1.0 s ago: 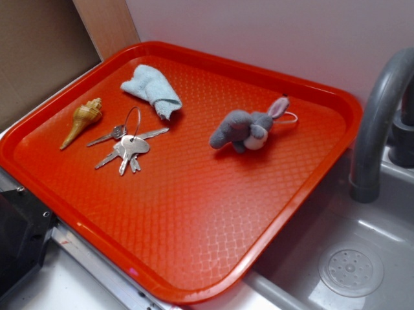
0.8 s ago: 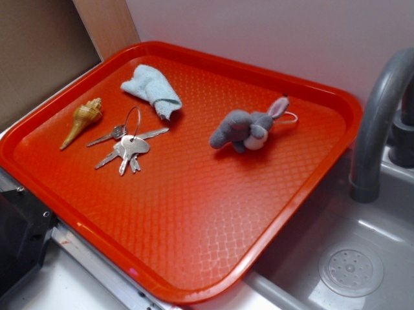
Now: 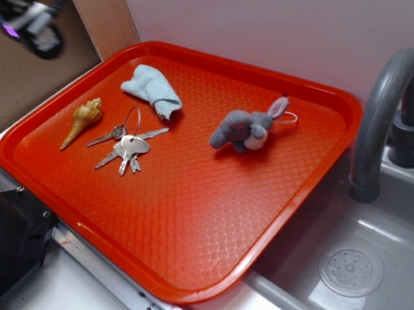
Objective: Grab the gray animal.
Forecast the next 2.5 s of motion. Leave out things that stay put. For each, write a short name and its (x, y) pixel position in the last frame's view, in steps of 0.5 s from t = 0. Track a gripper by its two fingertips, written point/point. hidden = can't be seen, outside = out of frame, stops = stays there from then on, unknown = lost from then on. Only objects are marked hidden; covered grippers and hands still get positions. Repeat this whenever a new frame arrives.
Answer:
gray plush rabbit: (246, 128) (246, 128) (246, 128) (256, 123) (260, 123) (239, 125)
robot's right gripper: (34, 30)/(59, 40) (144, 58)/(166, 69) (214, 84)/(236, 104) (248, 116)/(266, 142) (254, 131)/(274, 153) (247, 141)/(268, 163)

